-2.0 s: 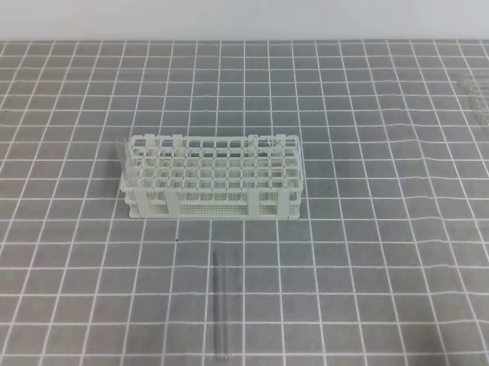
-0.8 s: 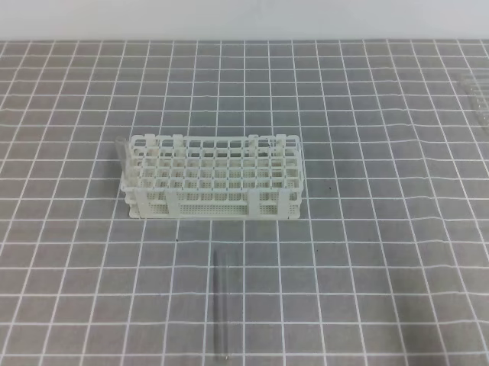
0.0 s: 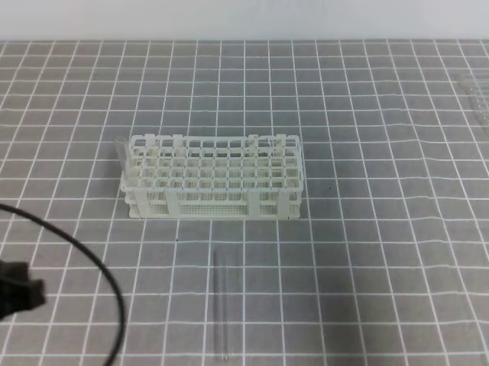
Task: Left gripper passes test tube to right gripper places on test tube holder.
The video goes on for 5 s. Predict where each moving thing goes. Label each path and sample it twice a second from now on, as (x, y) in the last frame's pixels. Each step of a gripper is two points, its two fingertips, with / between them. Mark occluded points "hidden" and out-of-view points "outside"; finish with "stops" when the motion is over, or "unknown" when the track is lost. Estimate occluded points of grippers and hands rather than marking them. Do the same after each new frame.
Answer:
clear glass test tube: (221, 304) (221, 304) (221, 304) (221, 304) (221, 304) (219, 304) (214, 305) (209, 305) (206, 299) (215, 224) (196, 222)
left gripper: (28, 267)/(43, 293) (176, 268)/(206, 296) (191, 291)/(242, 313) (198, 319)/(258, 330) (187, 324)/(238, 331) (183, 326)/(228, 336) (188, 331)/(217, 339) (193, 336)/(206, 342) (182, 326)/(196, 334) (187, 263)/(203, 274) (182, 259)/(200, 273)
right gripper: outside outside outside outside outside outside outside outside outside (485, 273)/(487, 258) (421, 239)/(423, 223)

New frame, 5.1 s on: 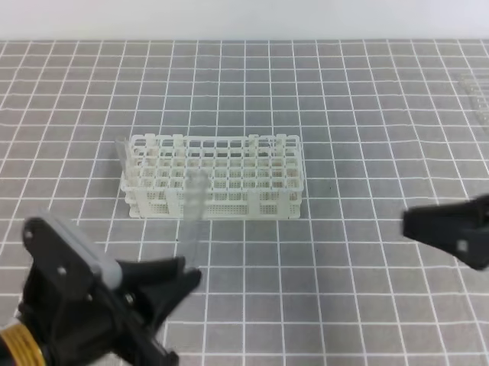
clear glass test tube: (191, 226) (128, 157) (129, 158) (130, 158) (130, 158) stops
left gripper: (181, 262)/(199, 275) (133, 188)/(152, 198) (133, 188)/(152, 199) (134, 188)/(153, 199) (134, 188)/(153, 199) (134, 188)/(153, 198) (134, 188)/(153, 198) (134, 188)/(154, 197) (134, 188)/(154, 197) (134, 188)/(154, 197) (121, 184)/(157, 195)
right gripper: (405, 230)/(407, 214) (313, 131)/(319, 115) (236, 126)/(266, 97) (159, 121)/(213, 80) (125, 118)/(183, 78) (101, 116)/(160, 81) (90, 112)/(144, 84) (92, 106)/(135, 85) (87, 105)/(120, 91) (86, 105)/(109, 95) (86, 102)/(106, 94)

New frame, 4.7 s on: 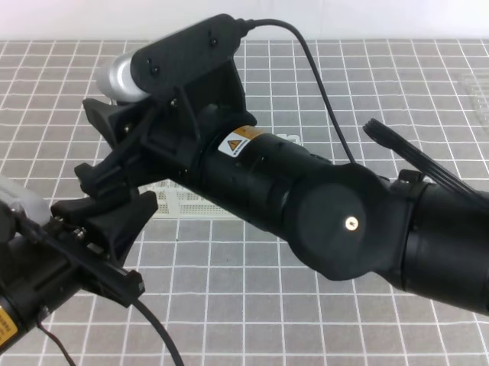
clear glass test tube: (128, 155) (129, 155) (132, 154) (140, 151) (143, 158) (149, 157) (149, 159) (171, 139) (169, 104) (147, 96) (164, 103)
left gripper: (134, 188)/(154, 197) (112, 182)/(160, 193) (87, 179)/(149, 192) (53, 185)/(83, 197) outside (32, 320)/(46, 330) (35, 328)/(48, 338) (37, 332)/(50, 342) stops
right gripper: (86, 103)/(106, 95) (86, 102)/(106, 93) (86, 99)/(106, 90) (87, 92)/(107, 84) (89, 106)/(109, 97) (95, 106)/(116, 97) (95, 110)/(116, 100) (124, 88)/(144, 77) (129, 54)/(148, 42) (111, 48)/(127, 37) (131, 55)/(146, 46)

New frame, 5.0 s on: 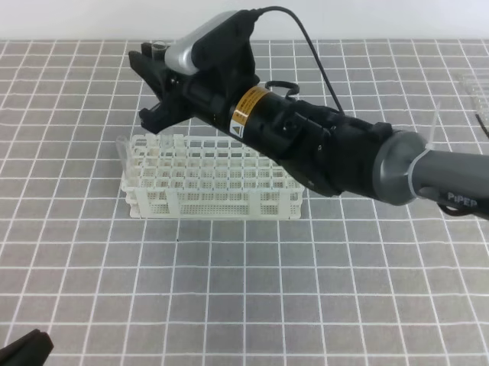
clear glass test tube: (164, 103) (155, 121) (147, 140) (142, 139) (138, 138) (135, 145) (134, 150) (134, 160) (138, 175) stops
right gripper: (131, 55)/(146, 46) (122, 77)/(136, 67) (114, 98)/(127, 89) (109, 97)/(122, 88) (103, 96)/(116, 87) (102, 104)/(115, 95) (101, 111)/(114, 101) (98, 112)/(114, 100) (97, 109)/(118, 92) (97, 94)/(118, 75) (99, 72)/(105, 59)

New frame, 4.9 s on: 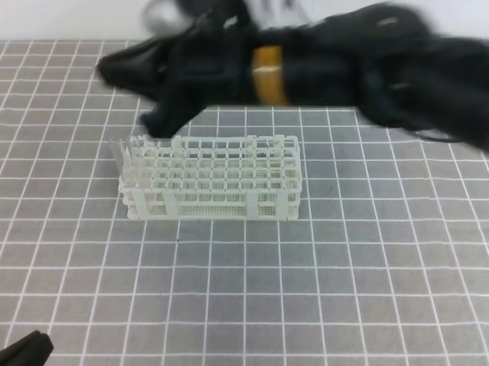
left gripper: (37, 333)/(50, 343) (37, 334)/(50, 344) (37, 335)/(50, 345) (37, 336)/(50, 345) (37, 336)/(50, 345) (37, 336)/(50, 345) (37, 336)/(50, 345) (37, 336)/(50, 345) (18, 328)/(27, 337) (0, 320)/(3, 328) outside

